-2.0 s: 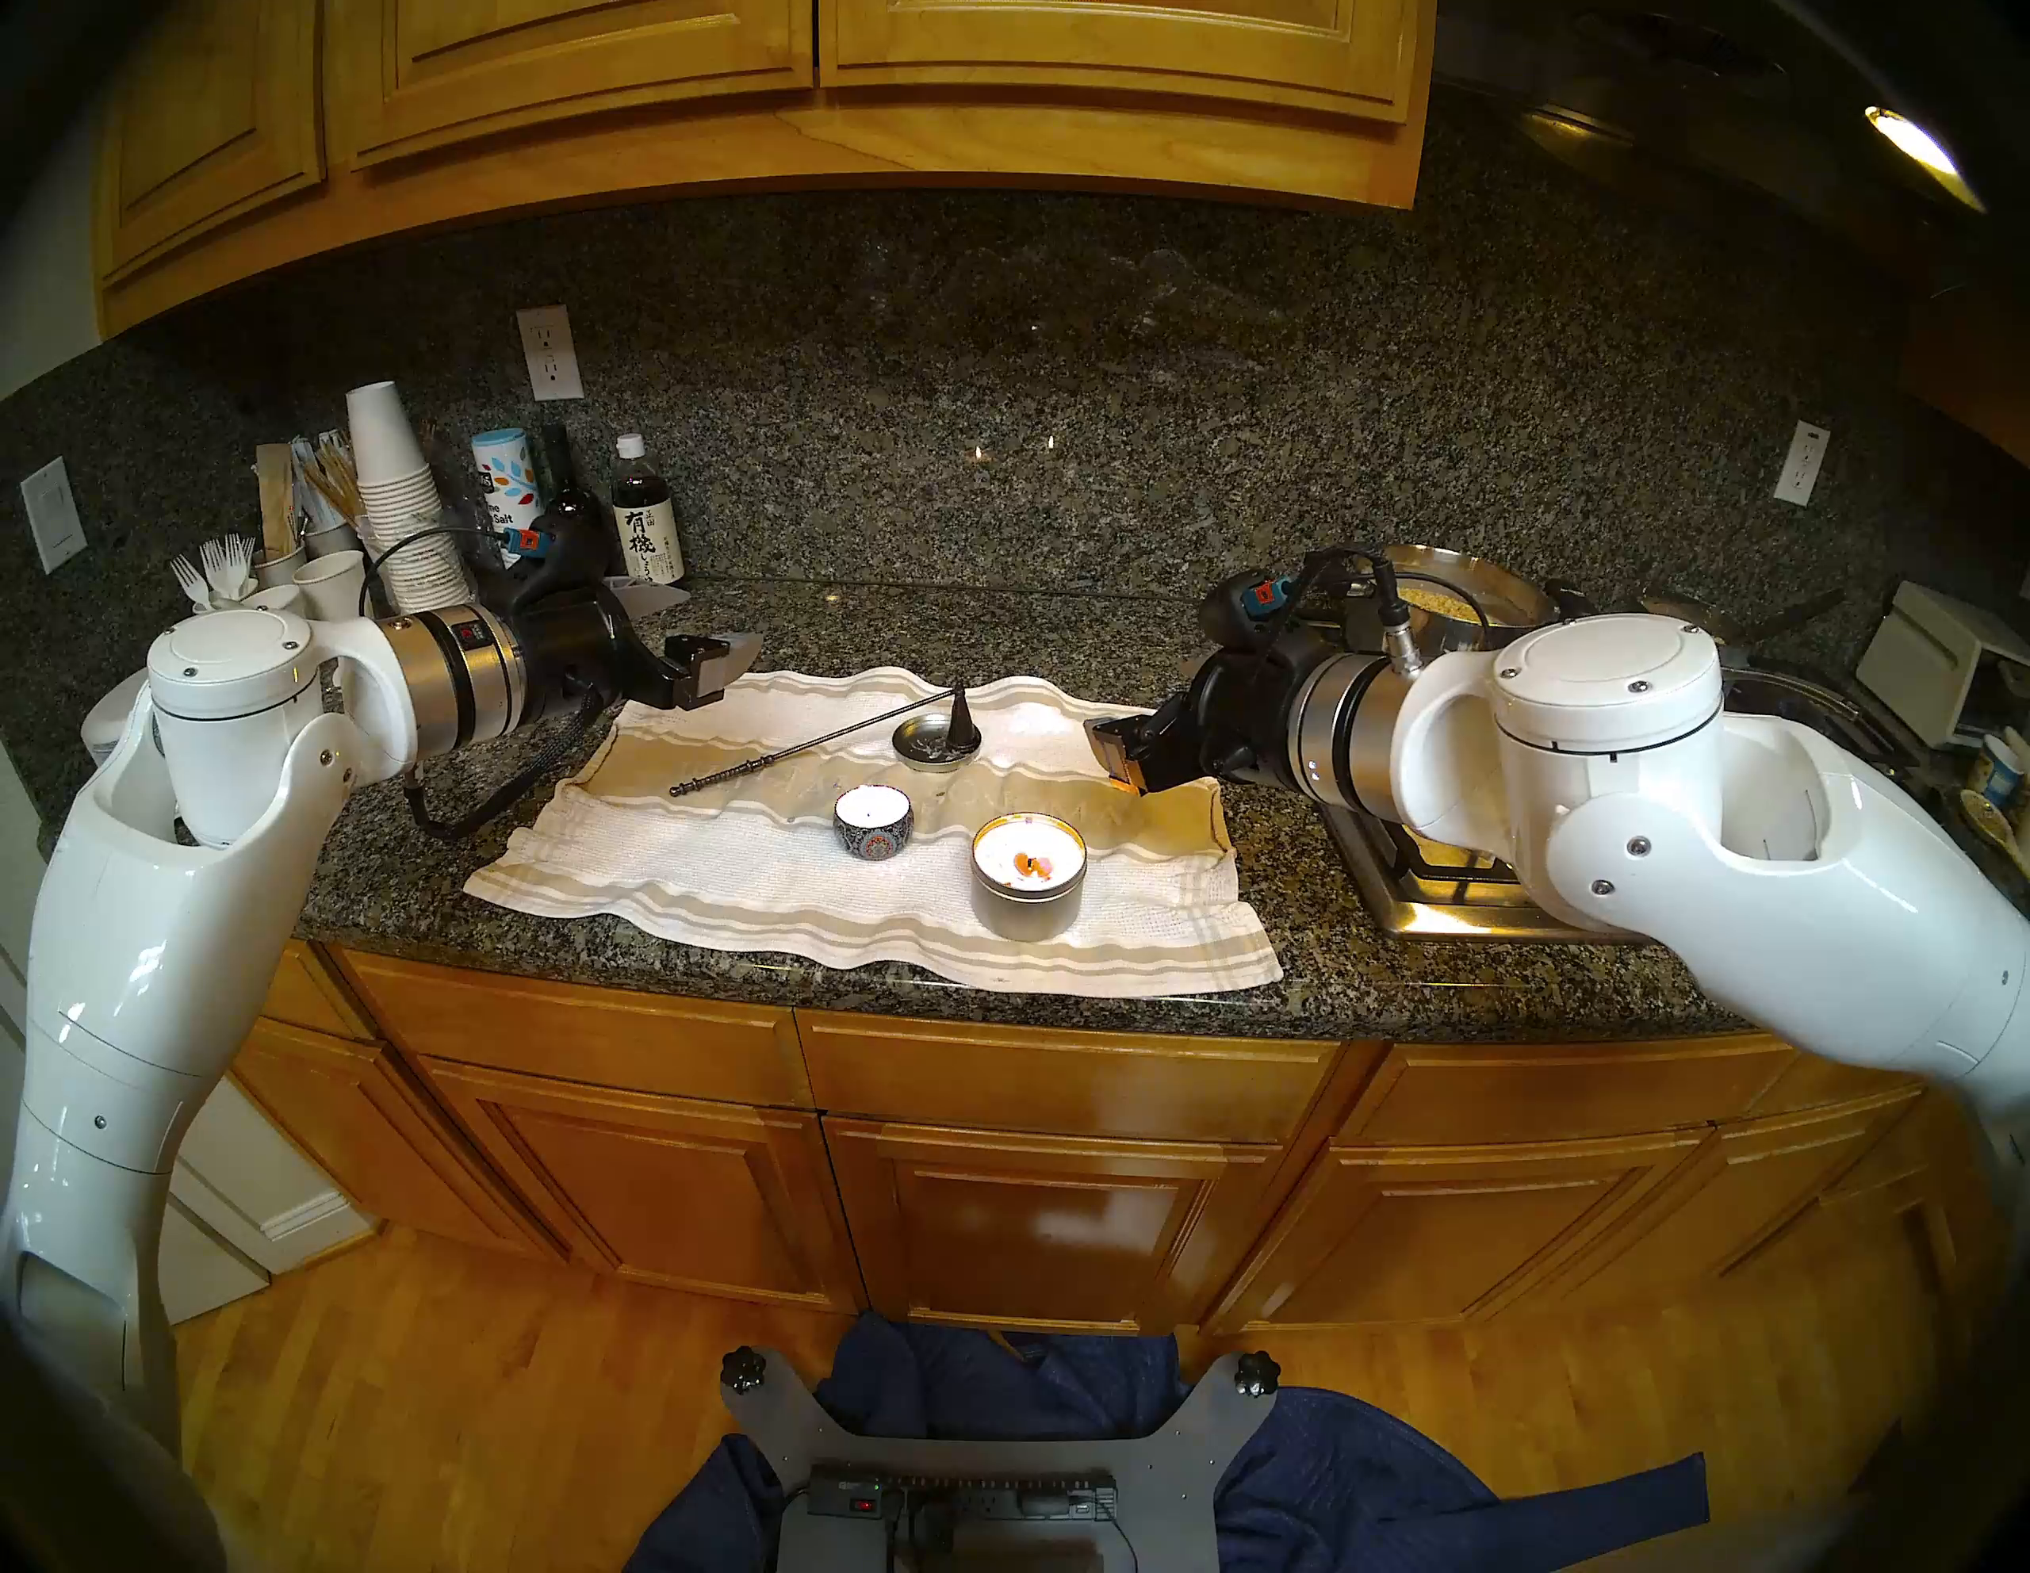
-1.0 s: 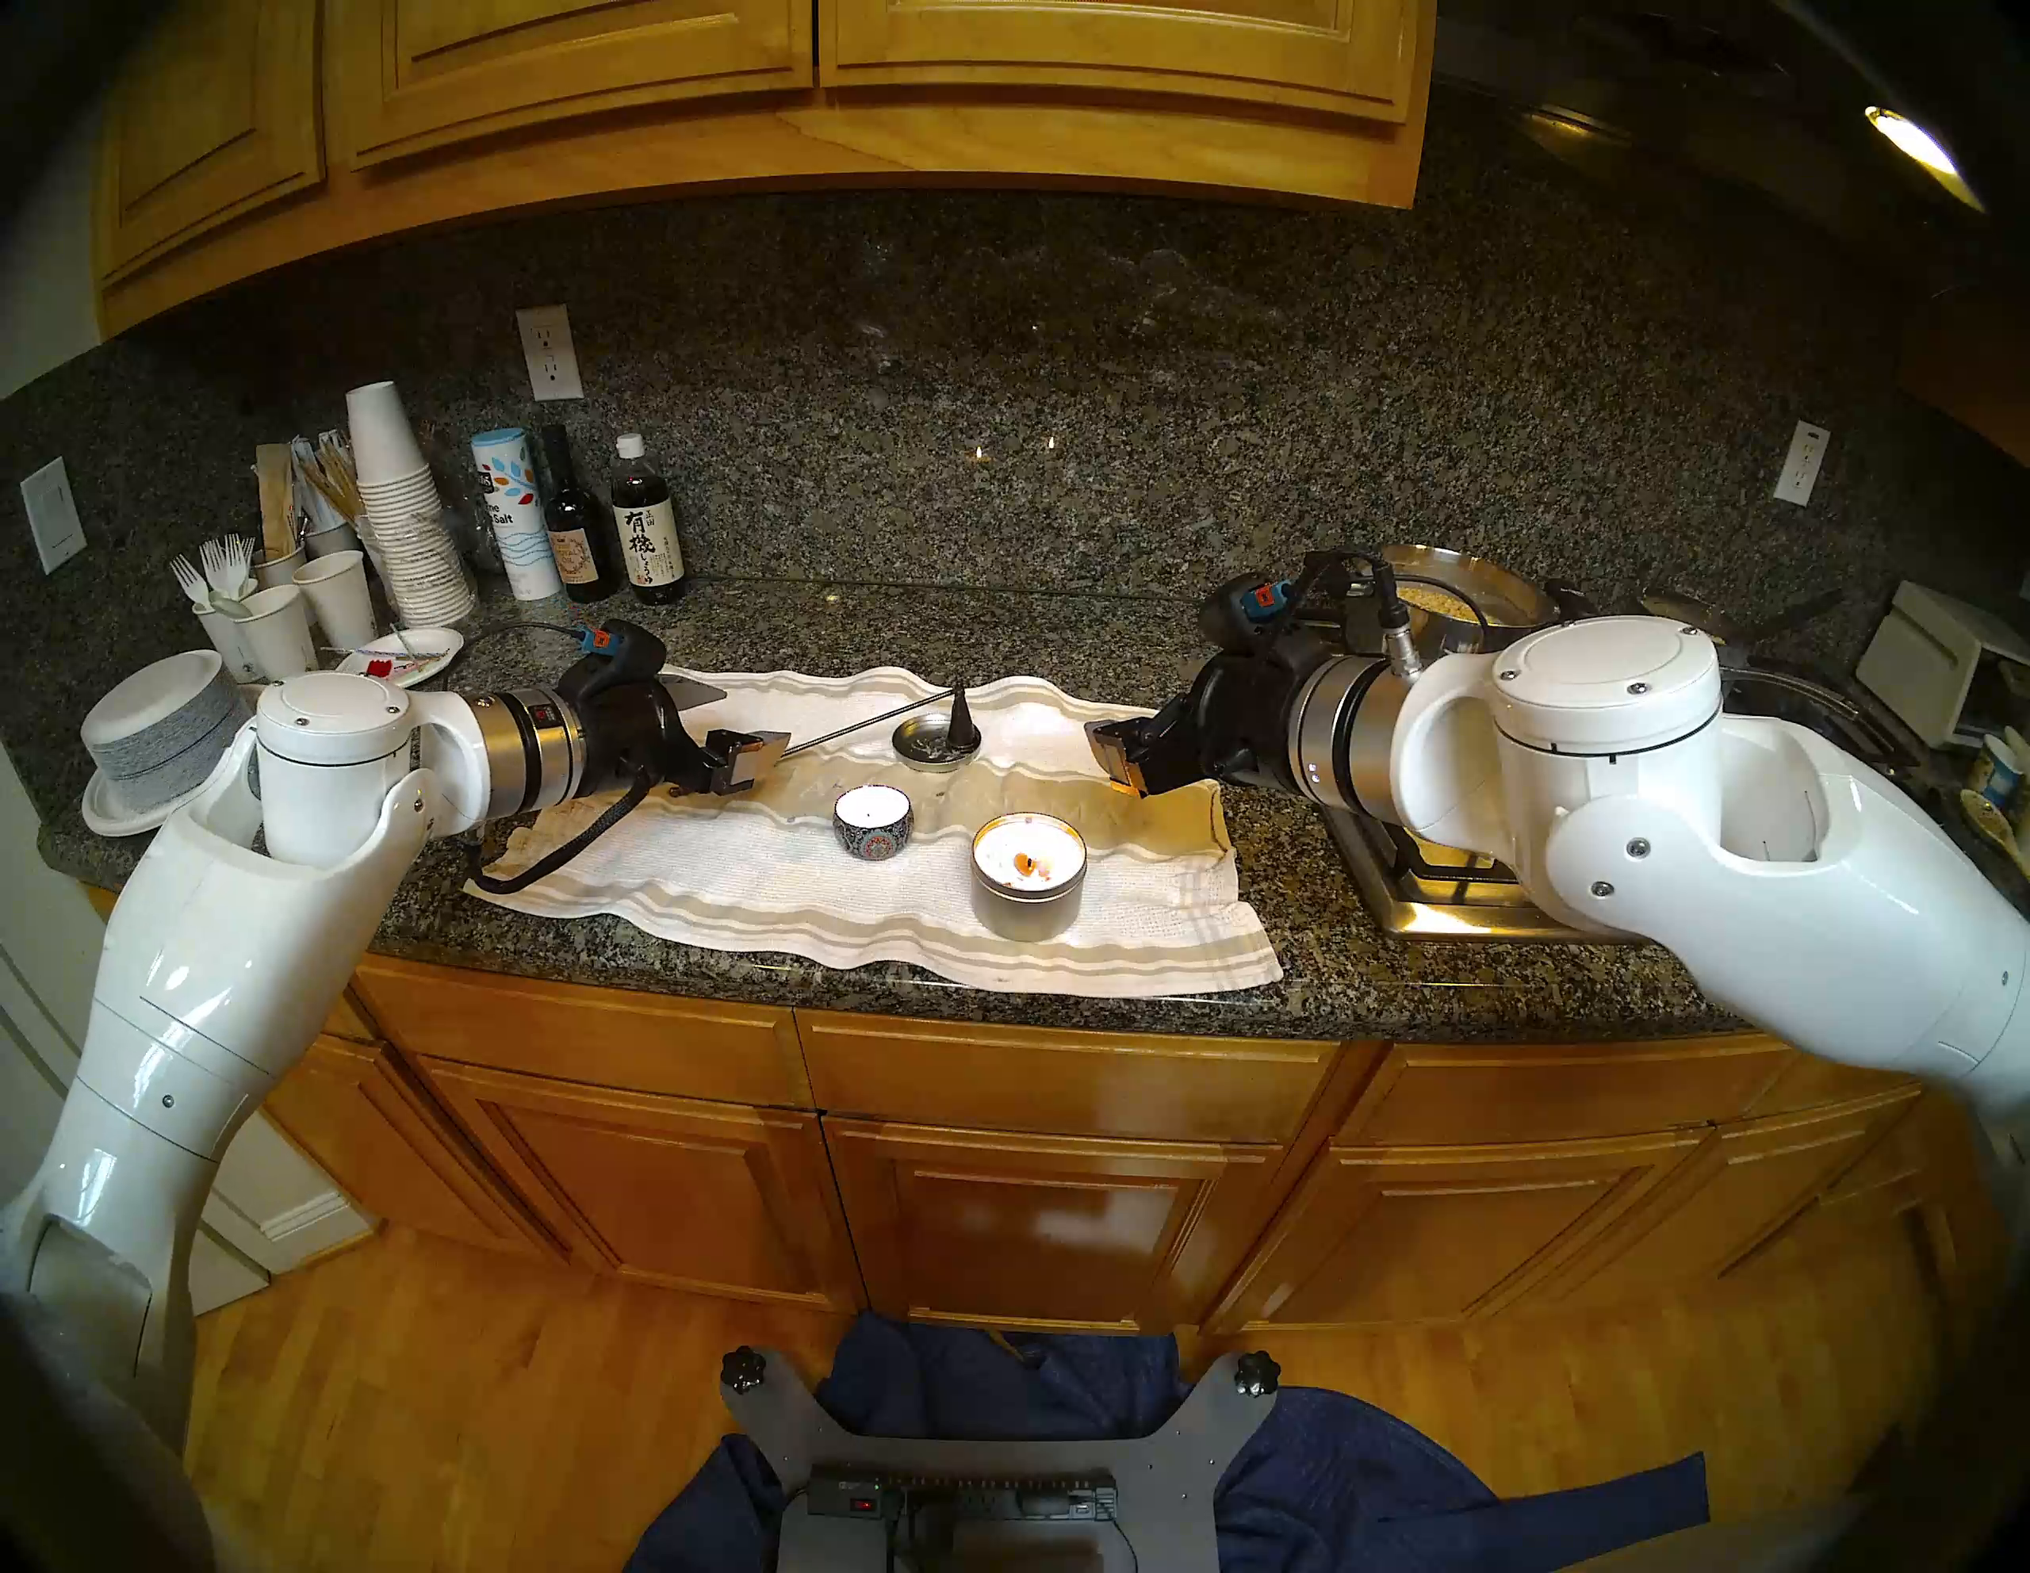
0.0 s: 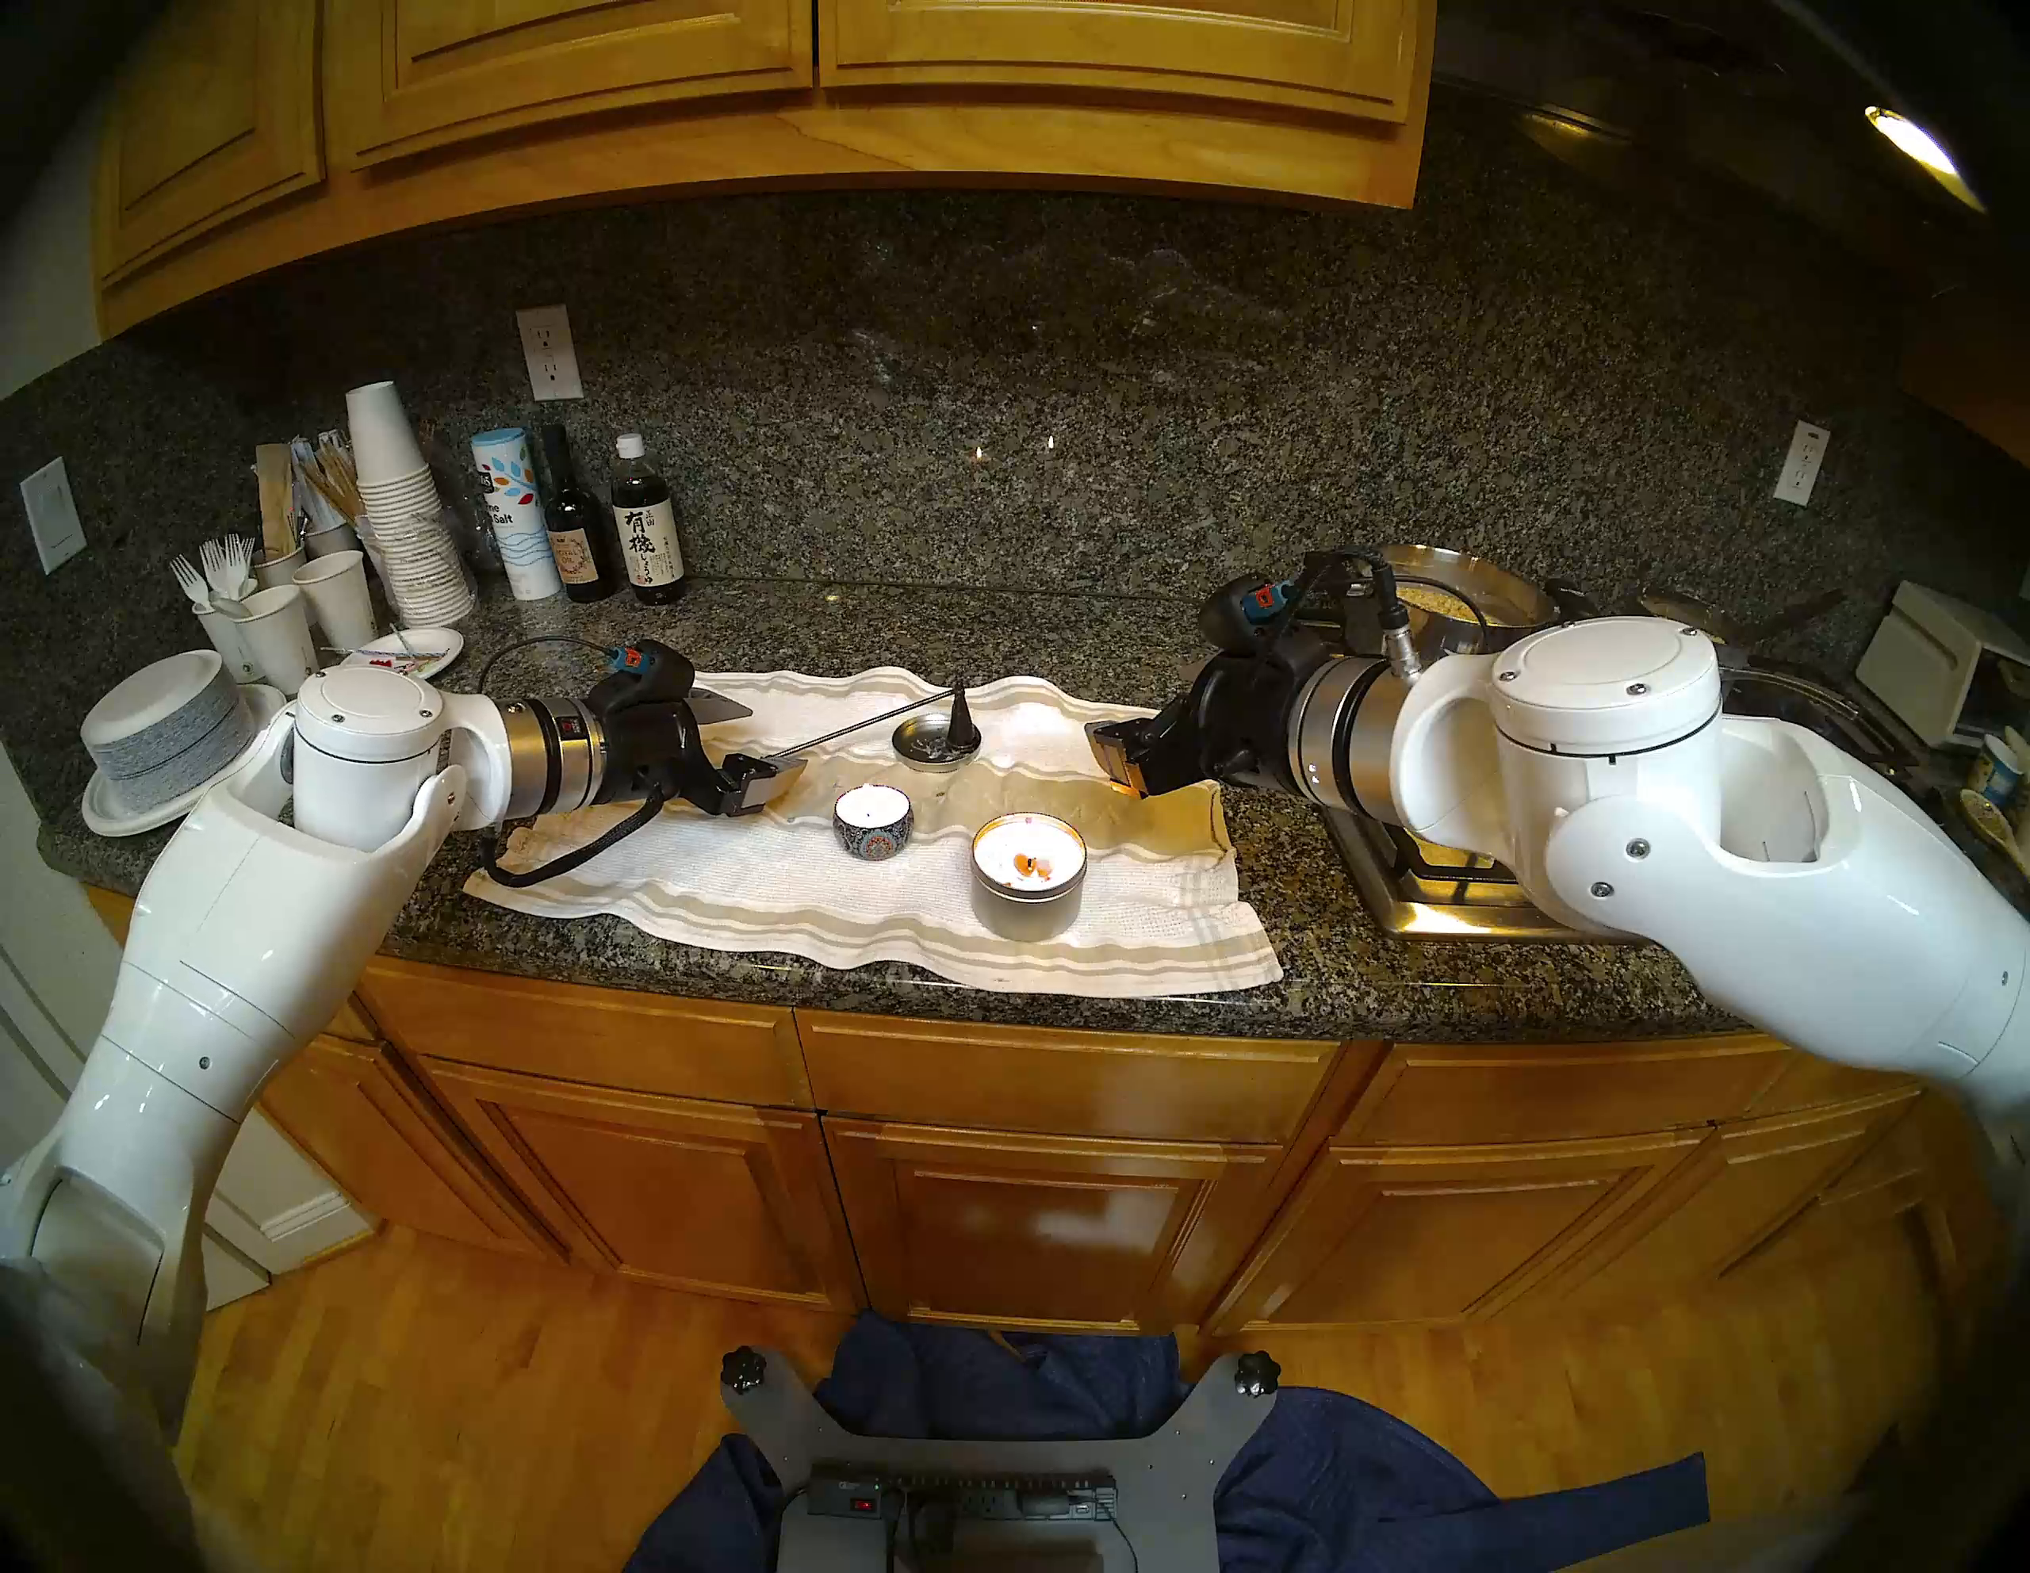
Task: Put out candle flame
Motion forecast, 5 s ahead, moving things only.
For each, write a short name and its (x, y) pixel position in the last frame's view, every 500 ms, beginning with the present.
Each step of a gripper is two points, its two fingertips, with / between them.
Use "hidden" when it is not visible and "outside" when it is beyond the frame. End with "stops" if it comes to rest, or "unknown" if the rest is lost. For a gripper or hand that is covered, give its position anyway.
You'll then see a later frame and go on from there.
robot's left gripper: (714, 708)/(768, 762) (720, 724)/(766, 769) (730, 729)/(770, 770) (739, 737)/(769, 766) (743, 745)/(769, 772) (750, 749)/(769, 769) (757, 744)/(759, 746) (757, 736)/(759, 738) (750, 725)/(752, 728) (753, 746)/(755, 749) (749, 759)/(757, 770)

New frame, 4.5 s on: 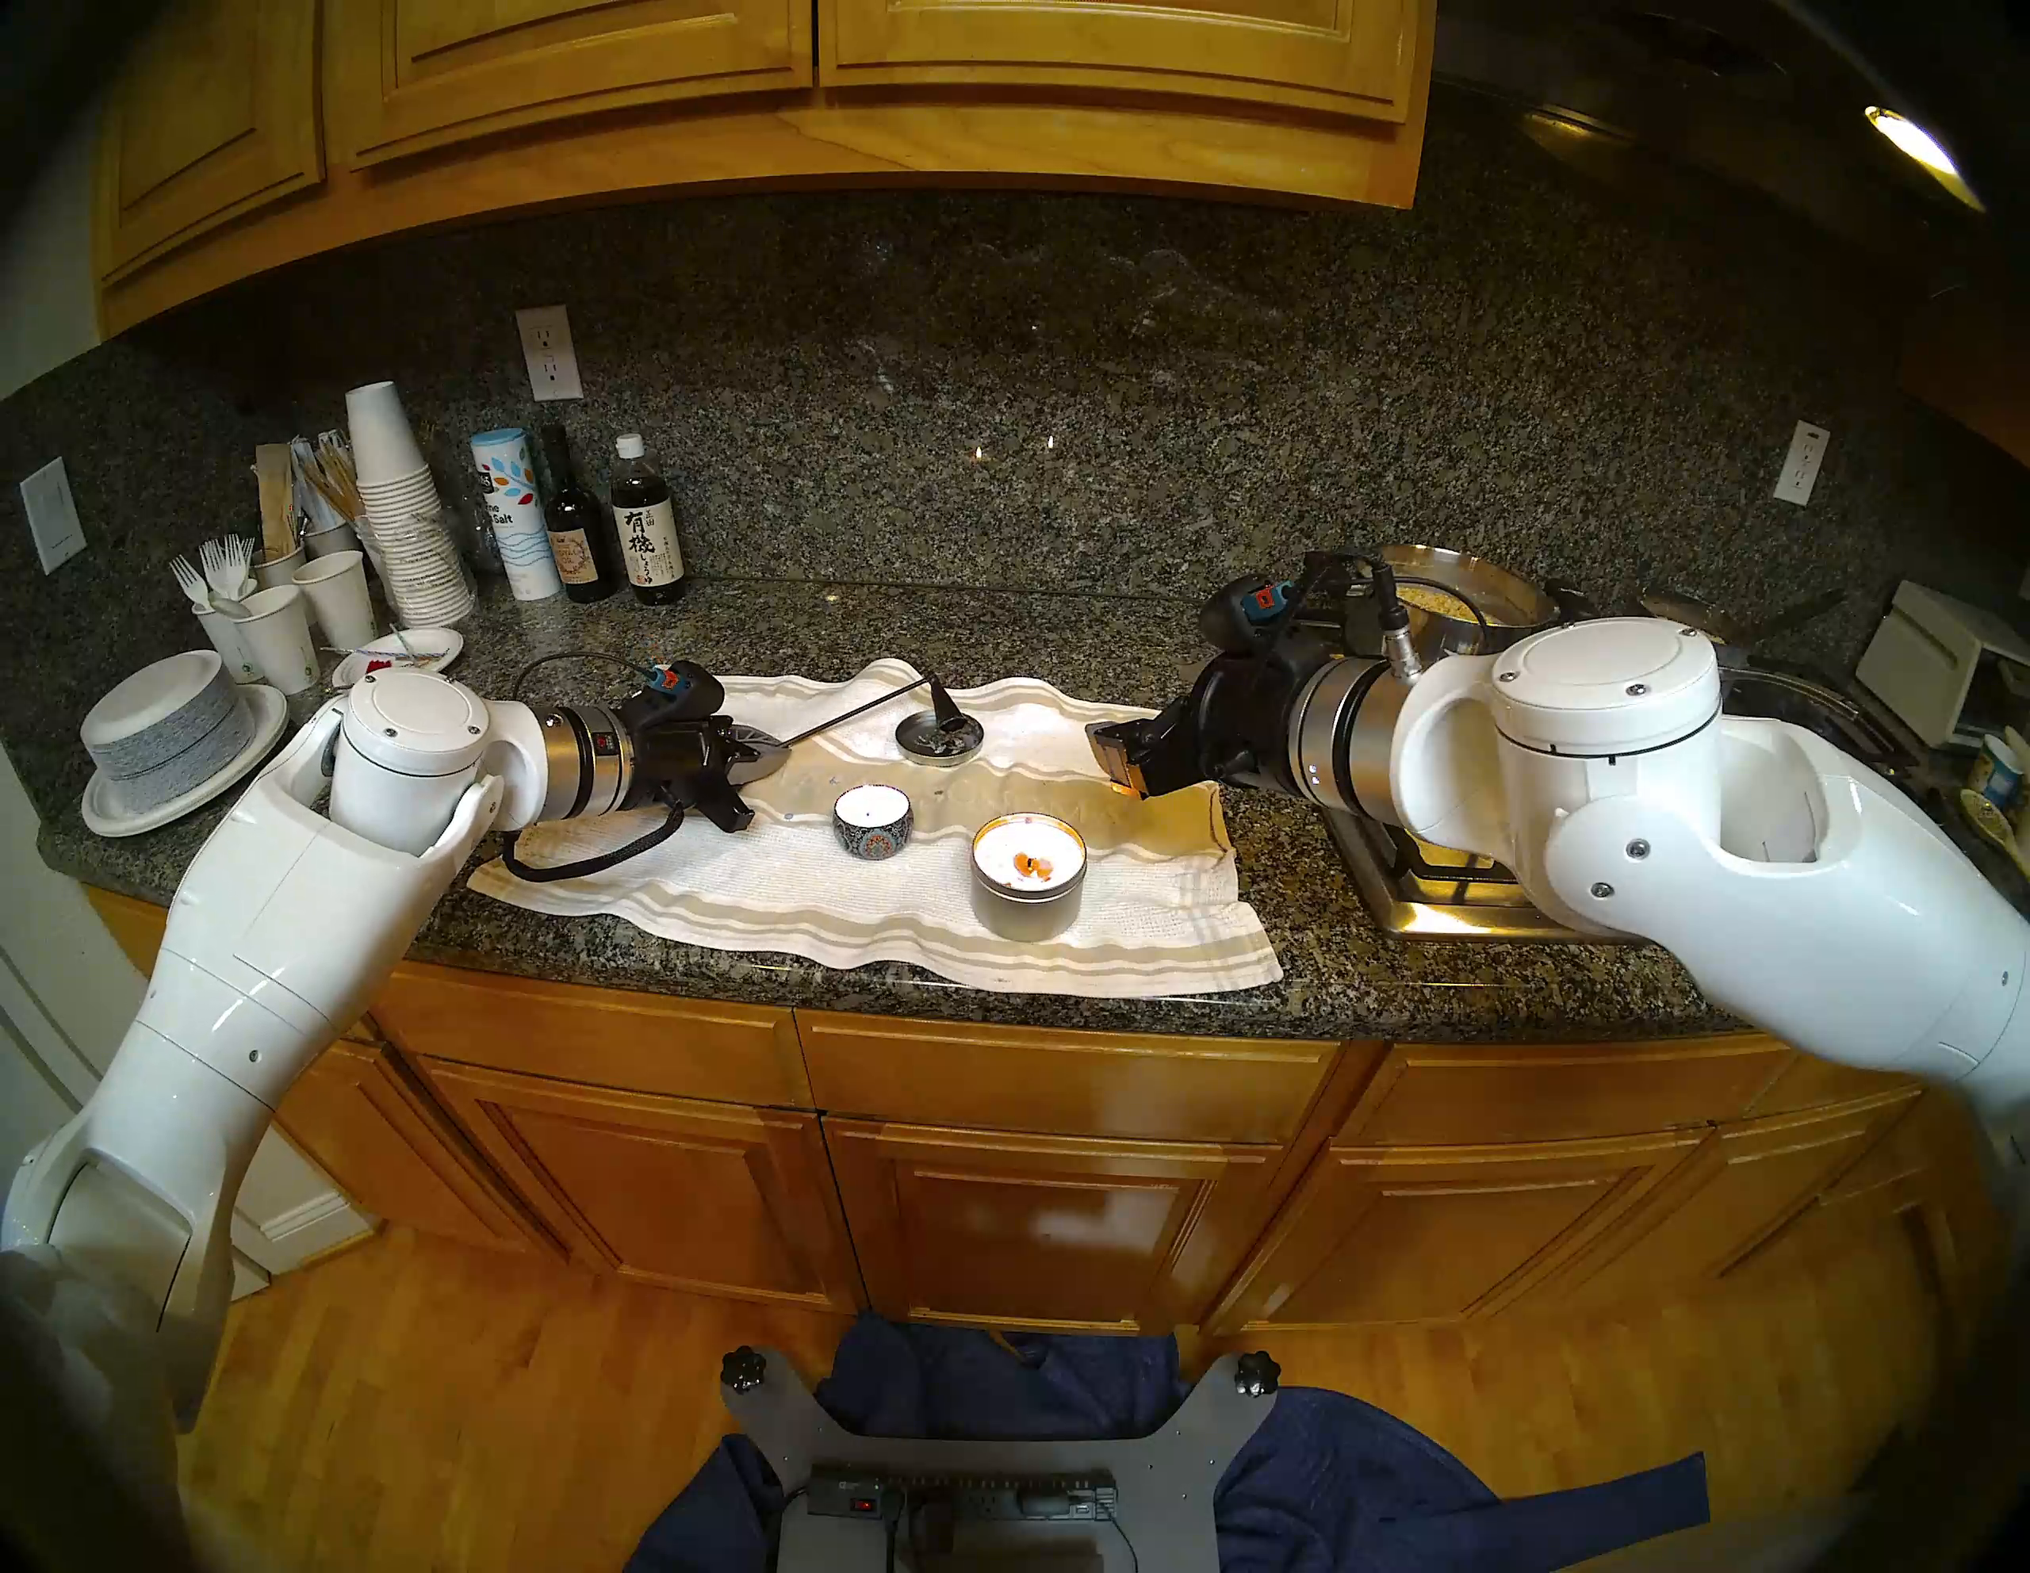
robot's left gripper: (753, 746)/(755, 749) (749, 759)/(757, 770) (745, 761)/(759, 781) (739, 761)/(744, 768) (753, 713)/(755, 716) (746, 679)/(747, 683) (704, 713)/(716, 734) (703, 748)/(716, 771) stops

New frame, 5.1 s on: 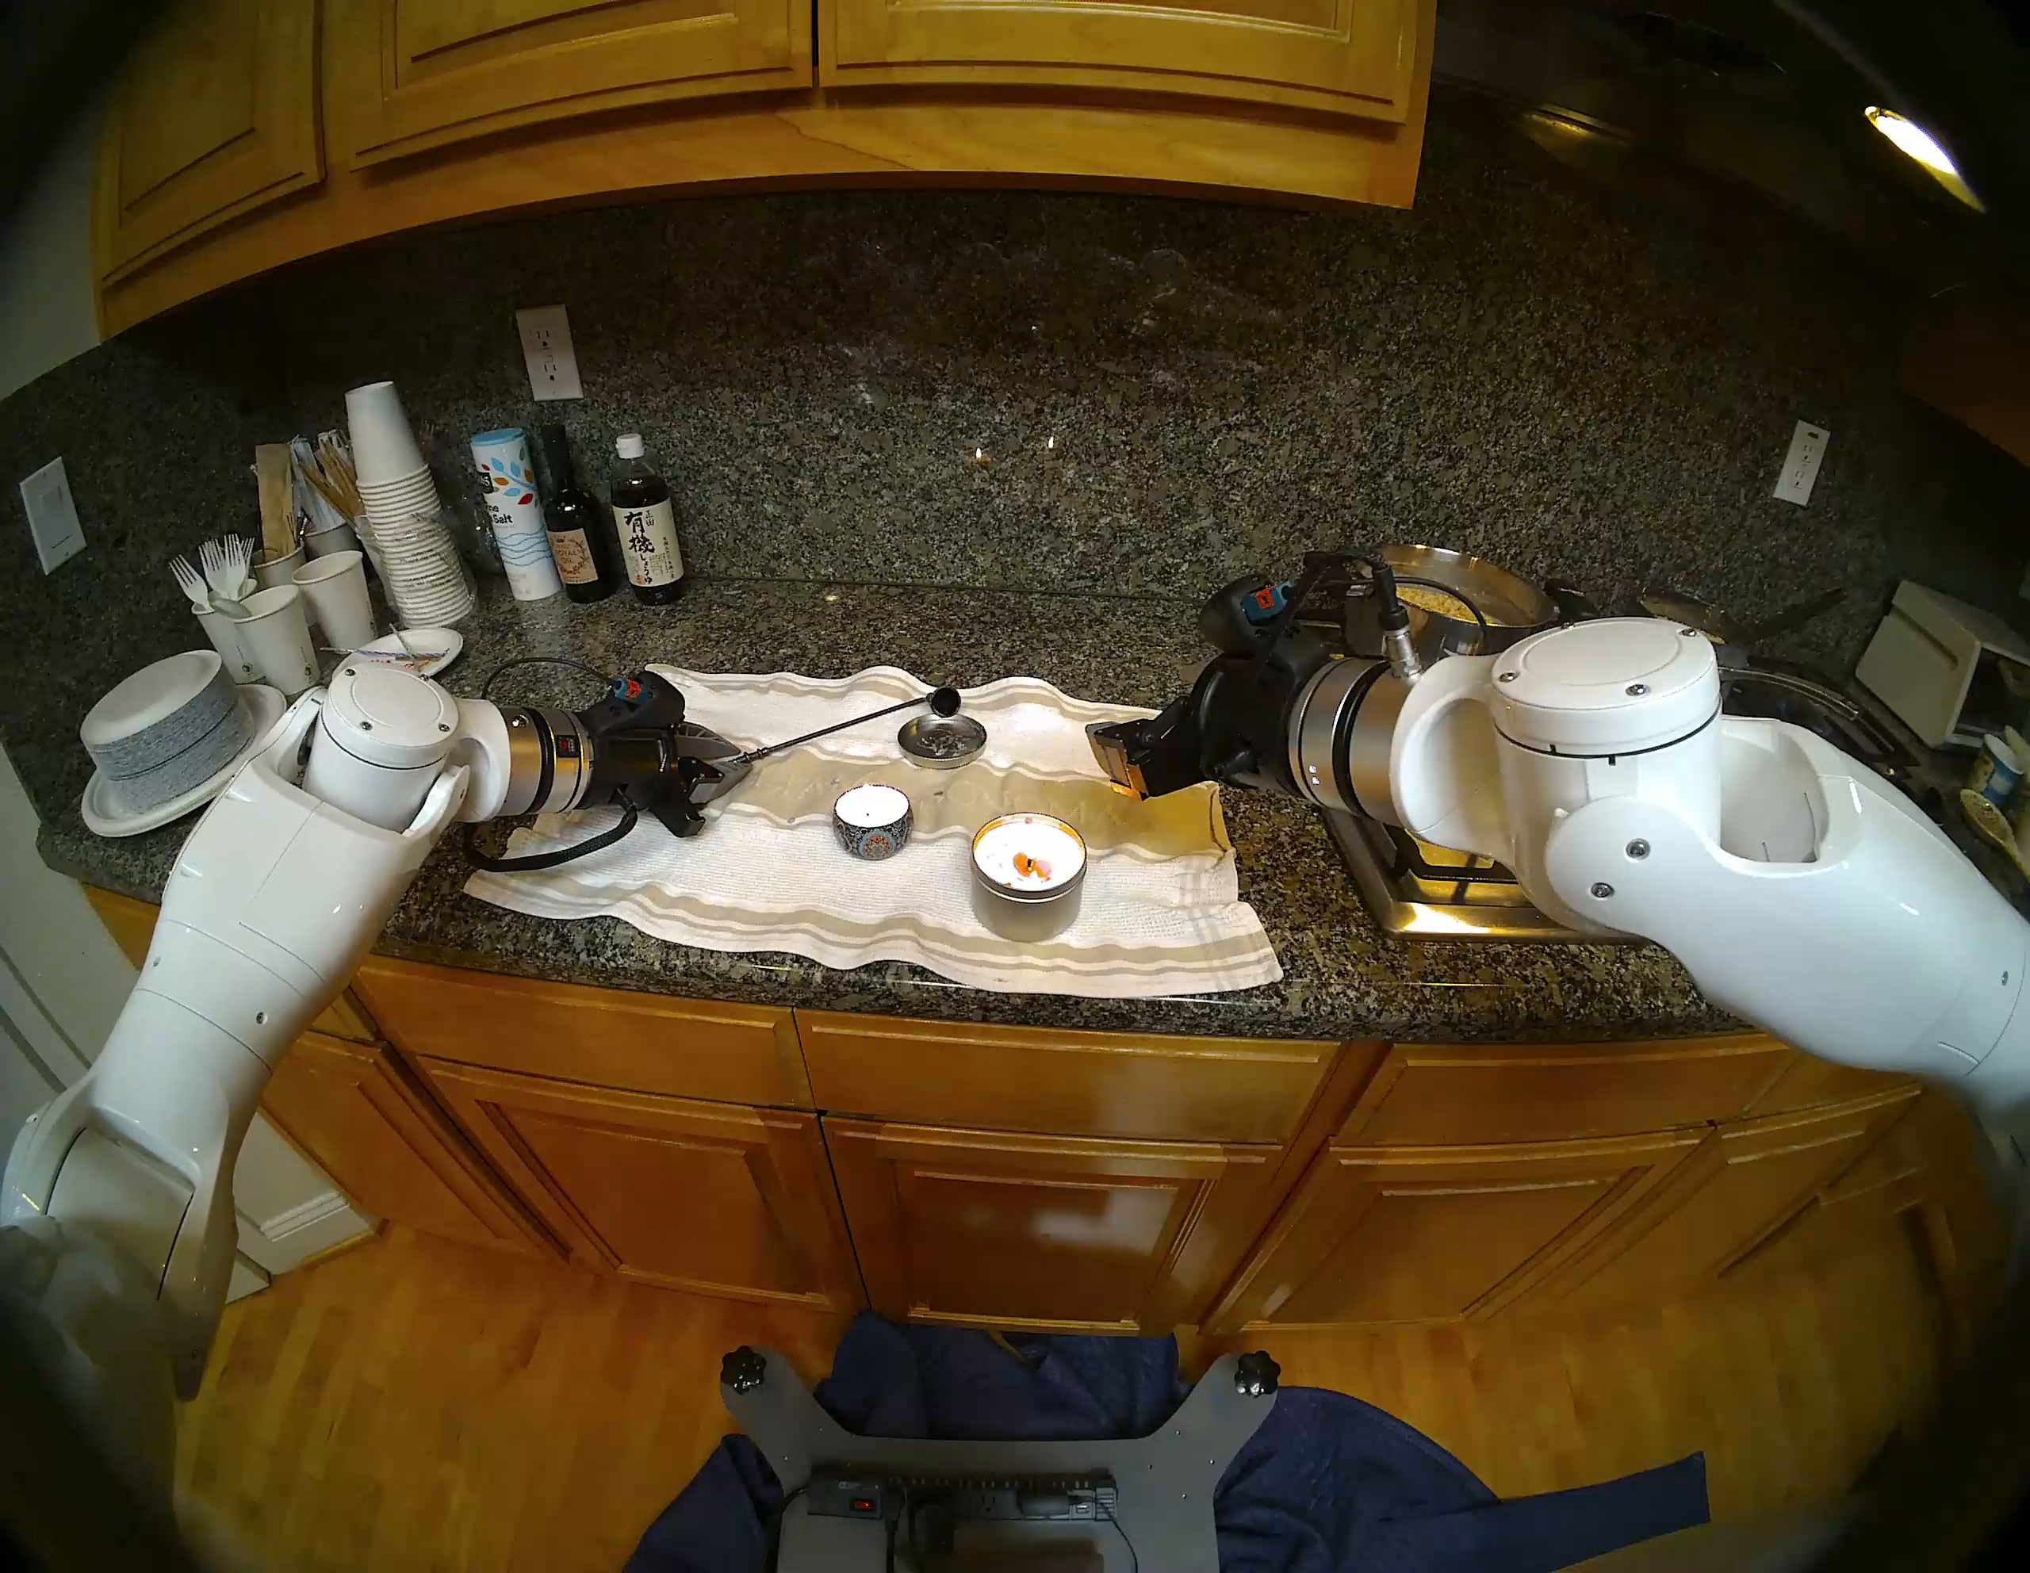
long-handled metal candle snuffer: (825, 733) (825, 733) (825, 707) (843, 664) (846, 651) (863, 641) (879, 631) (879, 631) (882, 634) (898, 631) (909, 631)
robot's left gripper: (702, 742)/(720, 768) (710, 756)/(712, 759) (709, 725)/(710, 728) (725, 667)/(726, 671) (707, 675)/(708, 679) (731, 666)/(733, 670) (734, 656)/(735, 660) (733, 651)/(734, 656) (741, 658)/(742, 663) (759, 650)/(760, 655) (773, 639)/(773, 644)
robot's right gripper: (1219, 679)/(1128, 732) (1219, 679)/(1128, 732) (1219, 679)/(1128, 733) (1219, 679)/(1128, 733) (1212, 679)/(1122, 735) (1148, 658)/(1062, 734) (1115, 607)/(1029, 689) (1111, 608)/(1027, 698) (1068, 591)/(990, 685) (1049, 586)/(981, 682) (1023, 598)/(981, 670)

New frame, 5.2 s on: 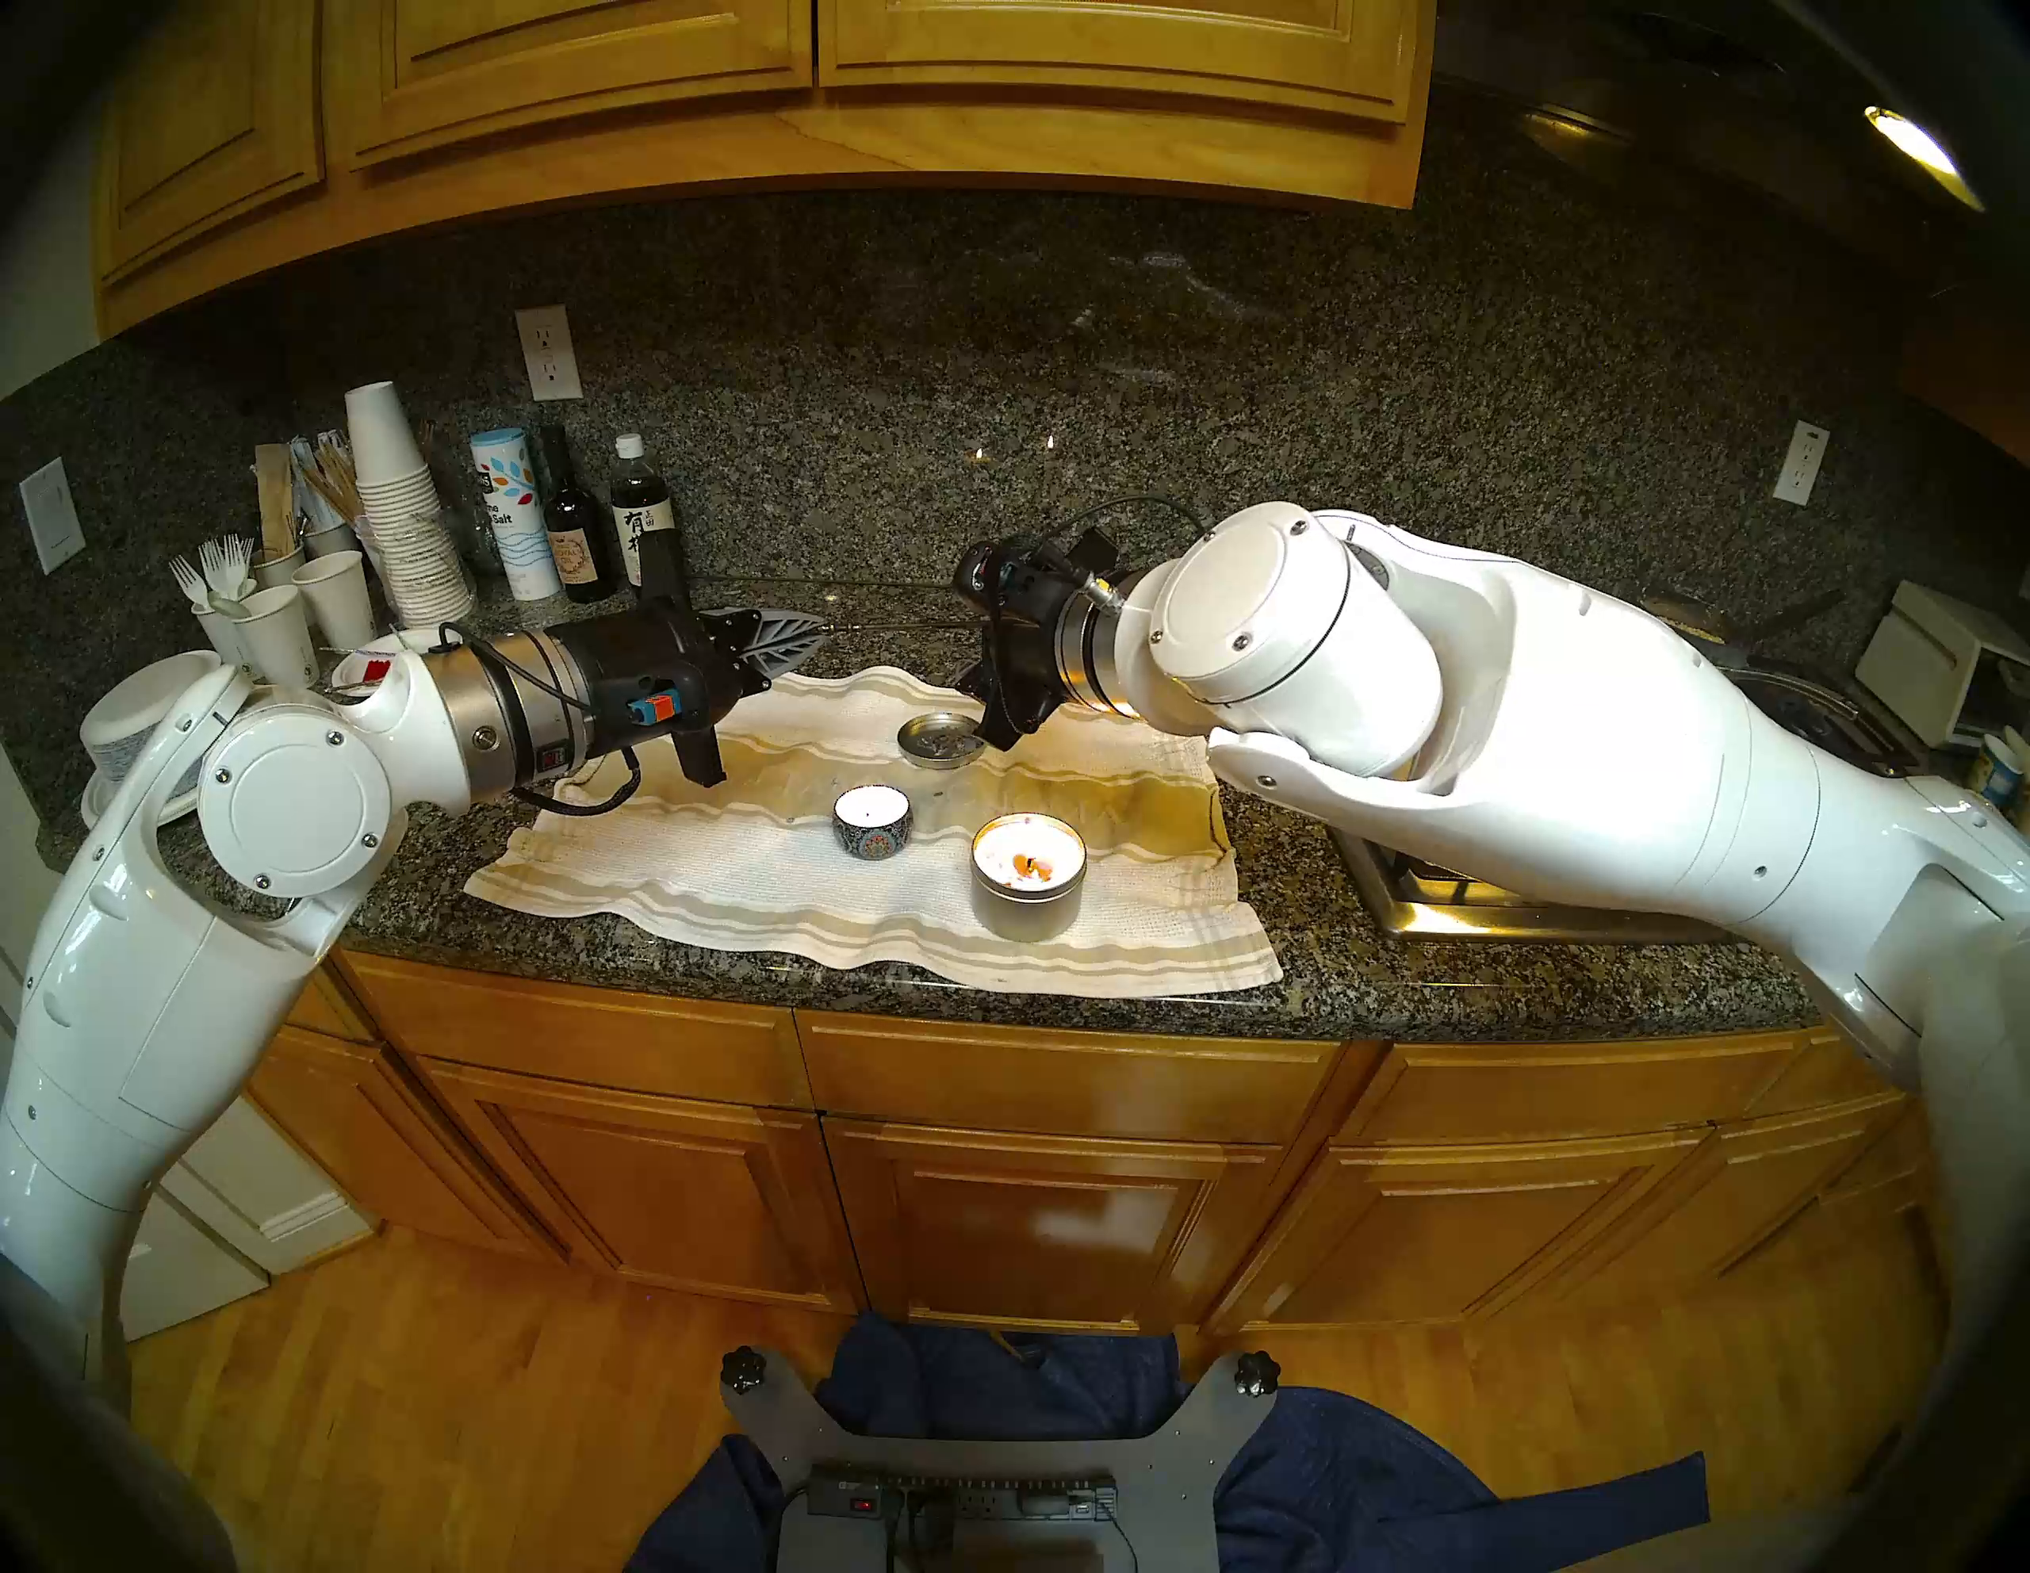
long-handled metal candle snuffer: (913, 631) (907, 628) (910, 622) (910, 618) (901, 604) (904, 587) (906, 586) (893, 592) stops
robot's left gripper: (773, 635)/(774, 640) (772, 632)/(772, 637) (775, 625)/(775, 630) (773, 619)/(773, 624) (780, 597)/(783, 630) (762, 537)/(780, 631) (728, 497)/(754, 579) (741, 546)/(753, 610) (743, 555)/(750, 609) (753, 549)/(759, 601) (760, 550)/(766, 612)
robot's right gripper: (1020, 596)/(982, 664) (1013, 592)/(985, 648) (1005, 606)/(987, 647) (993, 621)/(992, 623) (1000, 609)/(999, 612) (1012, 610)/(1011, 613) (1022, 616)/(1021, 619) (1010, 616)/(1010, 619) stops

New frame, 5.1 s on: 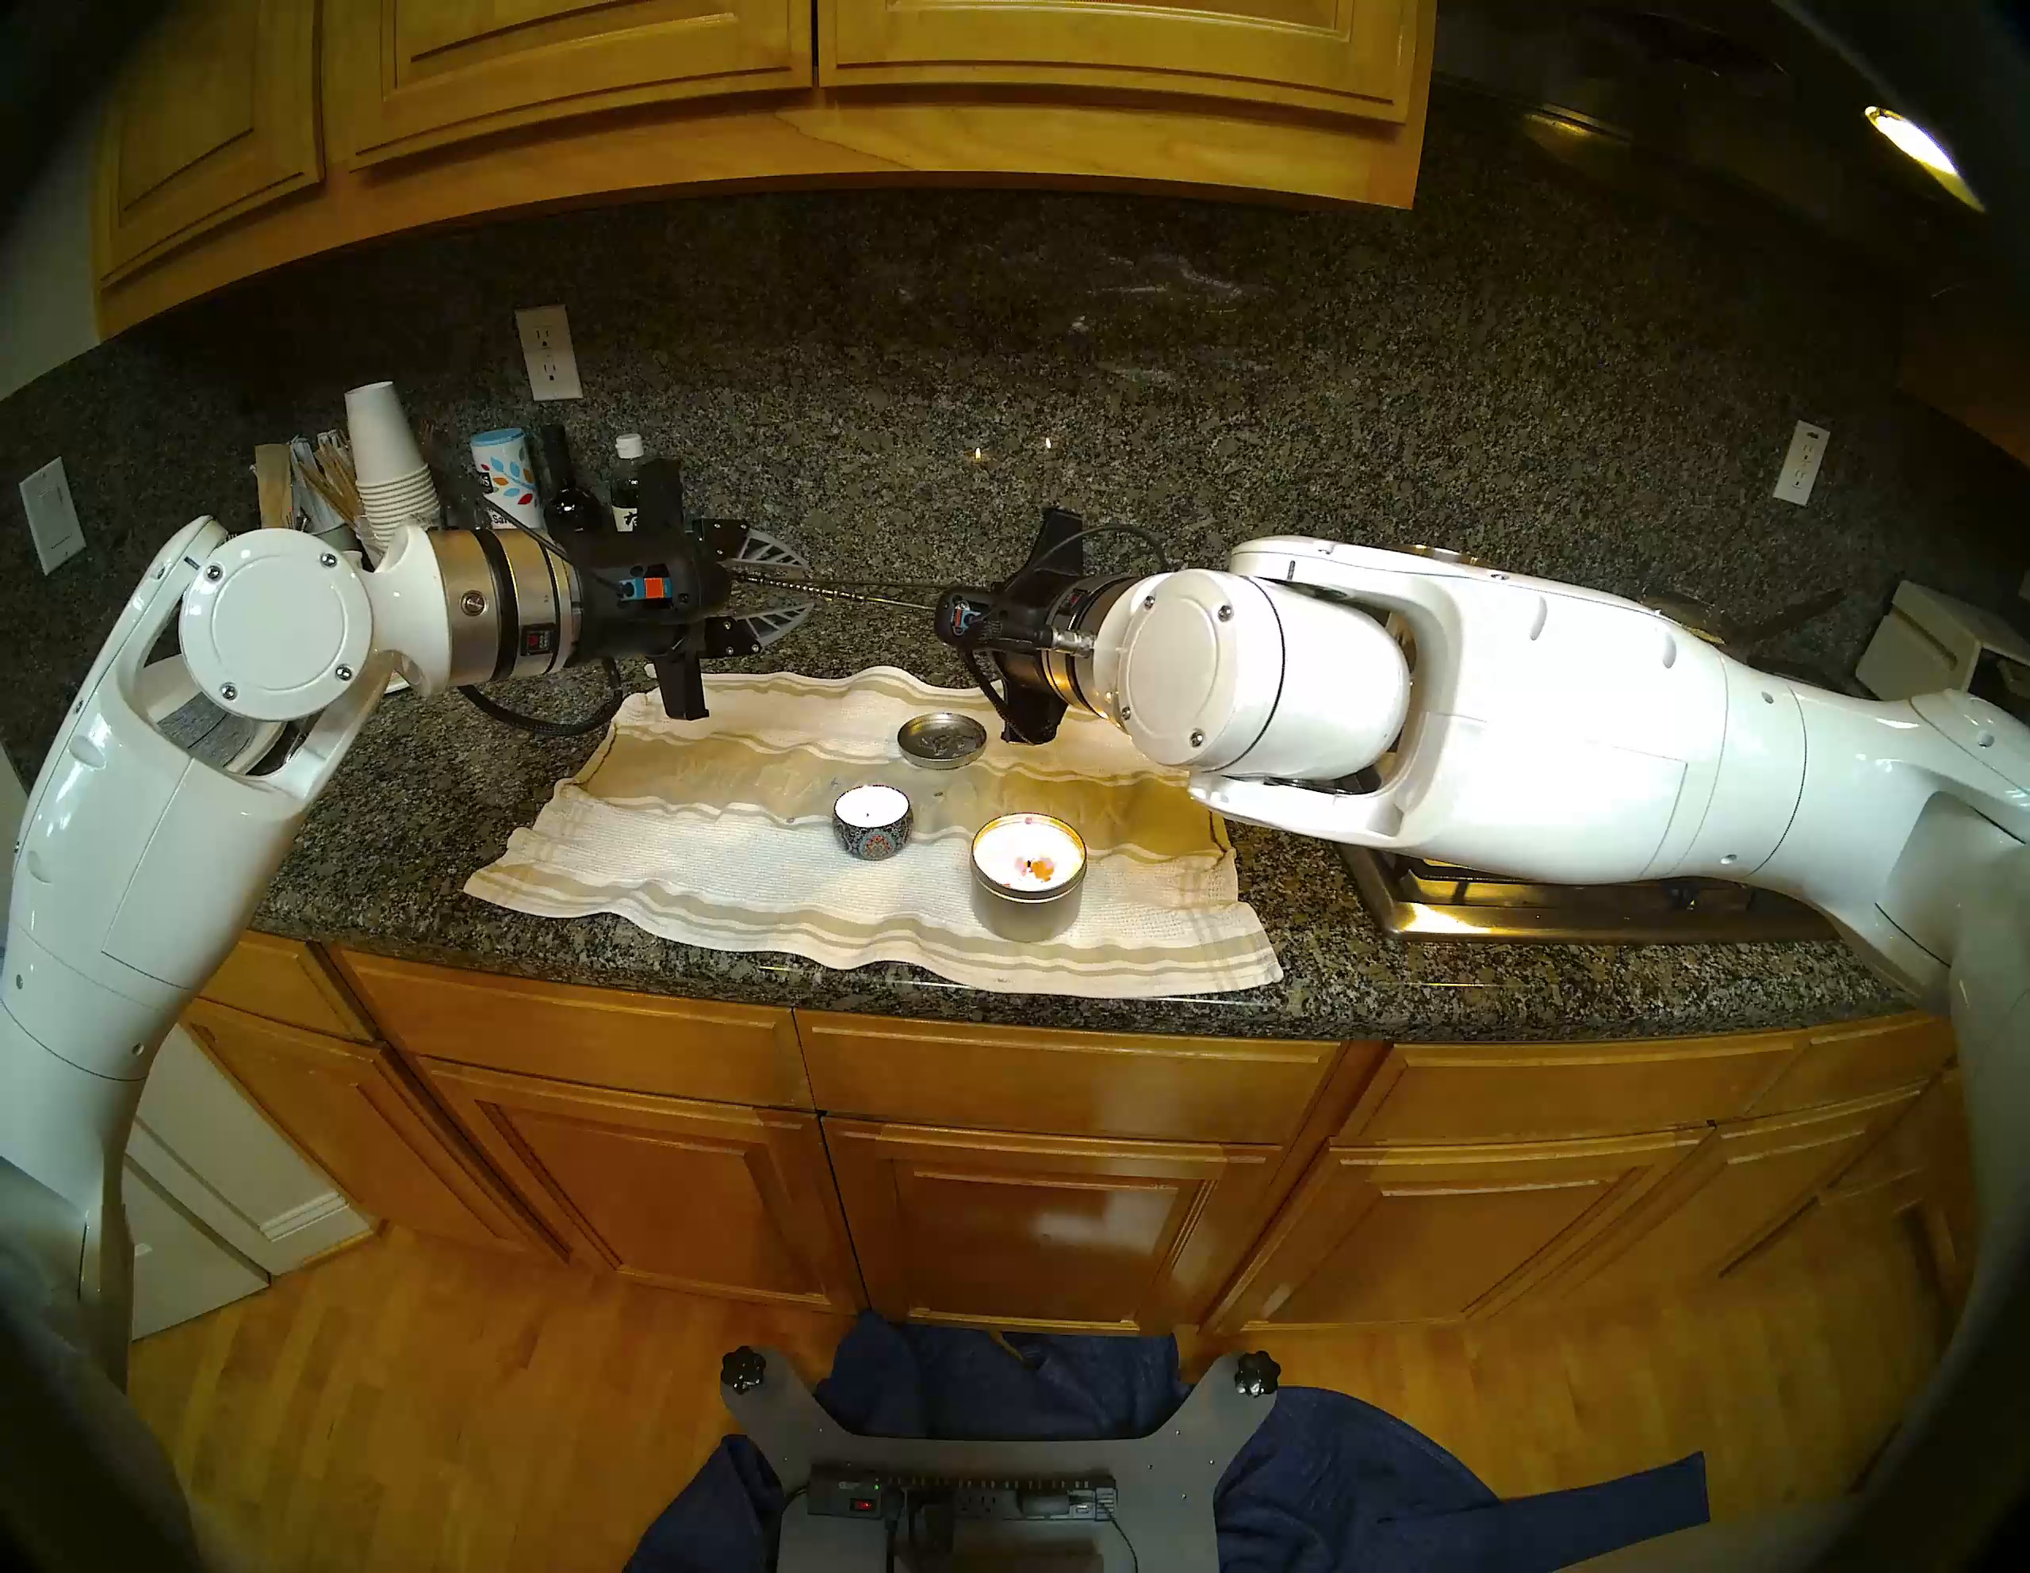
long-handled metal candle snuffer: (882, 596) (883, 603) (885, 611) (883, 594) (879, 576) (868, 584) (852, 596) (834, 616) (820, 692) (826, 744) (833, 792)
robot's left gripper: (759, 558)/(764, 612) (766, 568)/(770, 623) (779, 572)/(783, 625) (783, 592)/(783, 596) (778, 560)/(779, 565) (756, 581)/(757, 585) (705, 585)/(706, 589) (662, 647)/(664, 652) (631, 727)/(633, 732) (637, 775)/(638, 780) (654, 810)/(655, 815)
robot's right gripper: (998, 615)/(997, 619) (993, 619)/(992, 623) (997, 622)/(997, 626) (997, 616)/(997, 619) (989, 585)/(975, 641) (1024, 478)/(967, 586) (1124, 484)/(1046, 557) (1175, 507)/(1089, 564) (1222, 486)/(1131, 535) (1237, 477)/(1145, 524) (1237, 477)/(1145, 524)

